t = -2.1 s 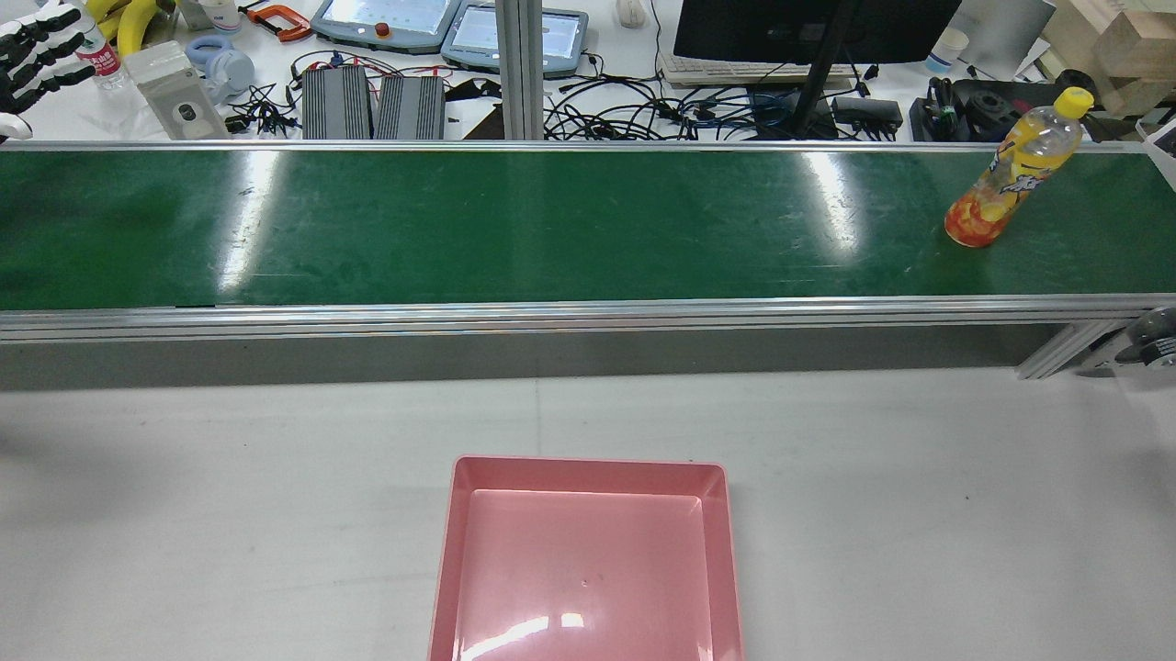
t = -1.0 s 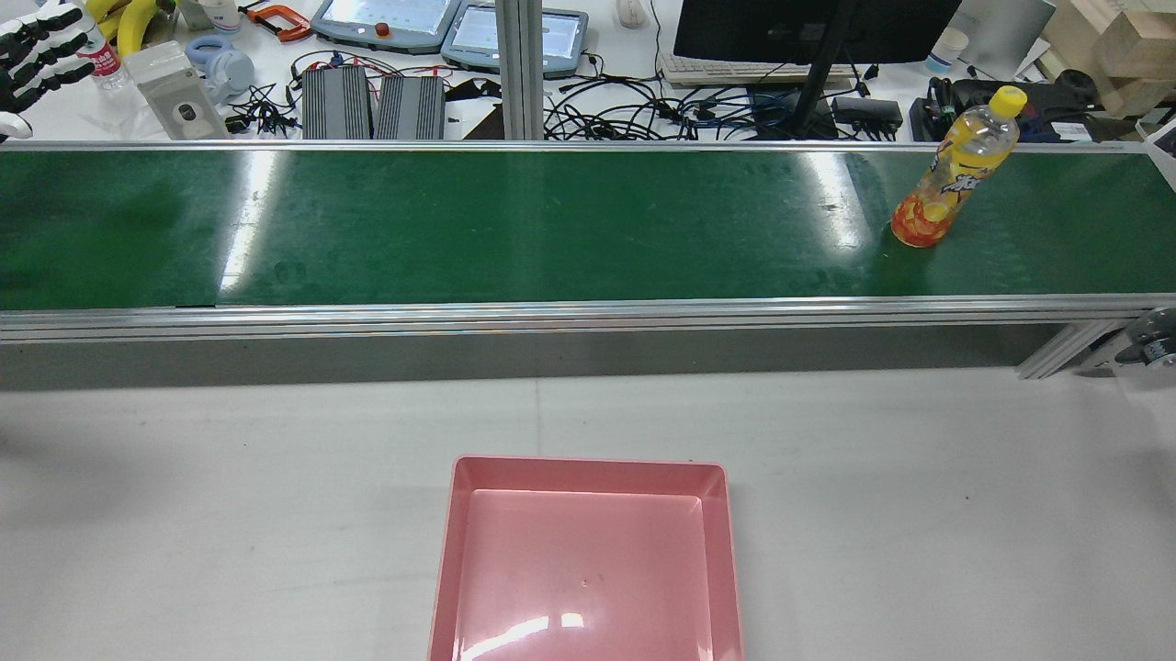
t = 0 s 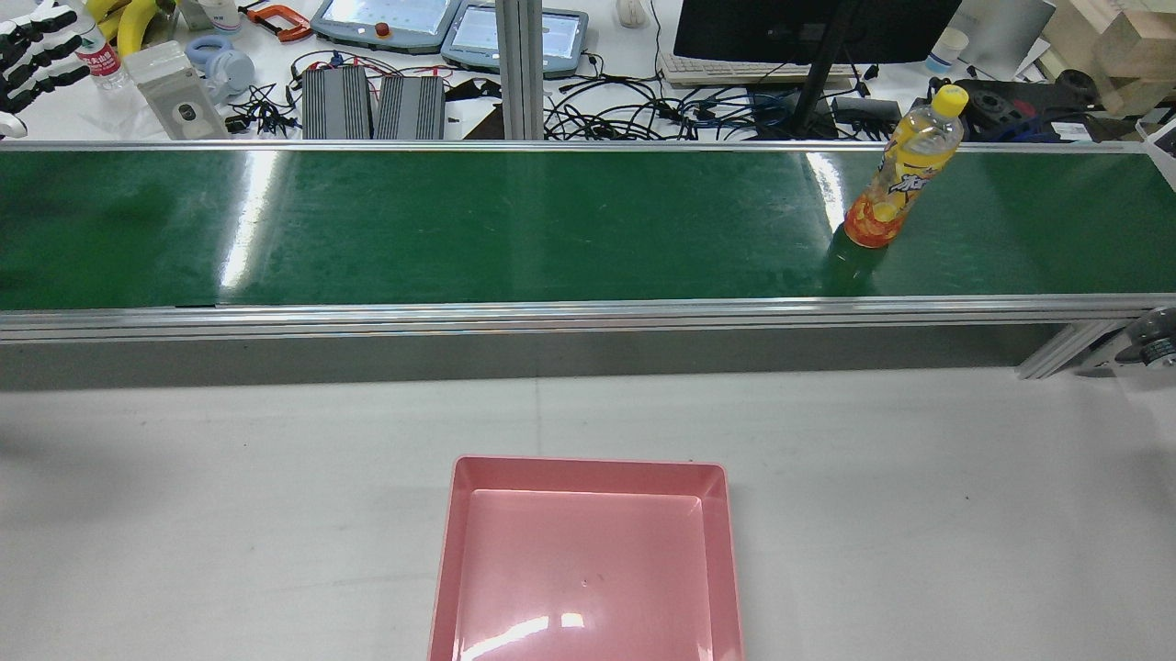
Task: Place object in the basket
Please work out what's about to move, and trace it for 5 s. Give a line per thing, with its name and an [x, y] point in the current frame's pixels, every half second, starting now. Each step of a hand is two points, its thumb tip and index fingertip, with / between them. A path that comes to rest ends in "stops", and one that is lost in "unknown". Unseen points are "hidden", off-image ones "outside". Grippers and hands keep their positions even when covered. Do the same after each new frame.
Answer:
orange drink bottle with yellow cap: [906, 171] [879, 171] [851, 171] [824, 171] [796, 171] [768, 171] [741, 171] [714, 170] [686, 170] [658, 169] [630, 169]

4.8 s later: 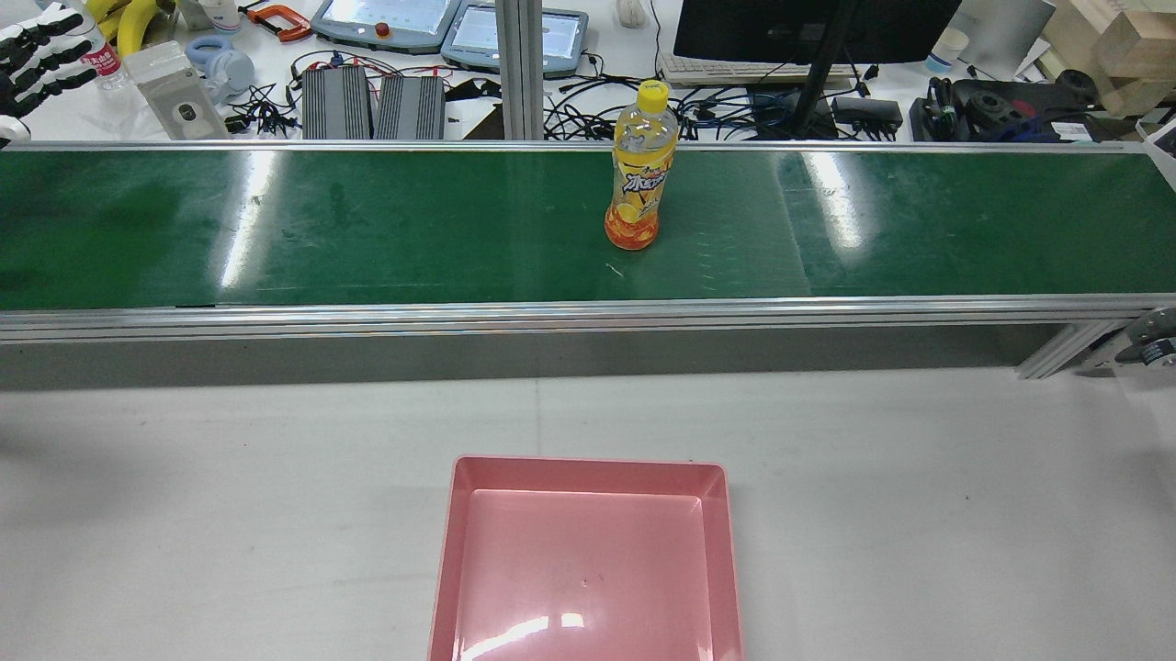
orange drink bottle with yellow cap: [641, 169] [614, 169] [585, 169] [555, 168] [525, 167] [495, 167] [466, 167] [436, 167] [405, 166] [373, 165] [361, 162]
black and white robot hand: [29, 136]/[81, 18] [31, 136]/[81, 18] [31, 136]/[81, 18] [38, 131]/[86, 14] [46, 126]/[92, 9] [97, 131]/[145, 16] [167, 139]/[217, 28] [222, 149]/[277, 44] [276, 163]/[334, 60] [336, 185]/[396, 79] [365, 181]/[423, 86]

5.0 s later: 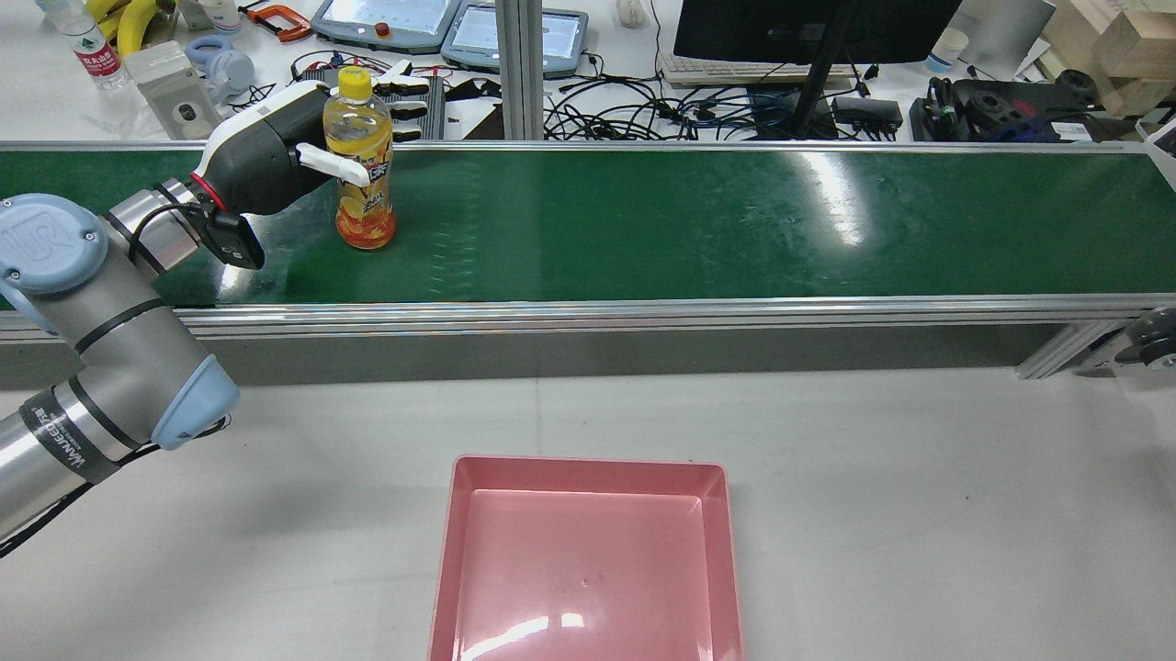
orange drink bottle with yellow cap: [360, 162] [360, 160] [452, 177] [555, 227] [647, 308] [688, 403] [656, 464] [603, 511] [549, 557] [526, 541] [505, 521]
black and white robot hand: [367, 180]/[424, 86] [399, 169]/[403, 139] [494, 189]/[504, 155] [600, 244]/[606, 209] [692, 334]/[700, 286] [731, 438]/[744, 370] [701, 499]/[746, 390] [651, 542]/[738, 383] [600, 585]/[730, 377] [598, 584]/[735, 367] [599, 581]/[740, 357]

